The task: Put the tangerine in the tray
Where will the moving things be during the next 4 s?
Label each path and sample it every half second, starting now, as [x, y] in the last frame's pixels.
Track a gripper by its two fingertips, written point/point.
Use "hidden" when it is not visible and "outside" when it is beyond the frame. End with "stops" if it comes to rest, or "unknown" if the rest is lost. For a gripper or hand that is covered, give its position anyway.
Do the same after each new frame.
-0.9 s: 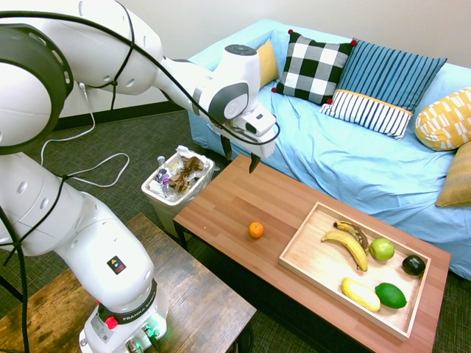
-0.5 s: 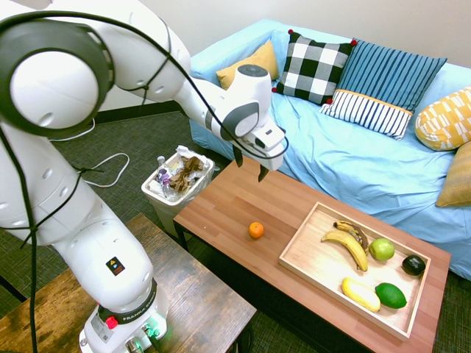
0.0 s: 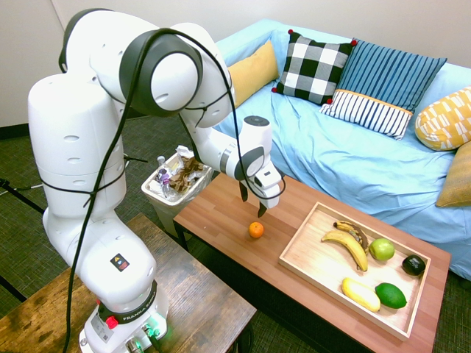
orange tangerine: [256, 230] [256, 230] [256, 227] [256, 223] [262, 224] [285, 237] [308, 250] [320, 258] [320, 258]
gripper: [260, 211]/[246, 196] [257, 230]/[245, 215] [259, 235]/[248, 220] [256, 232]/[248, 221] [262, 221]/[256, 213] [300, 238]/[295, 228] [320, 256]/[317, 246] [320, 262]/[317, 252] [323, 265]/[319, 251]

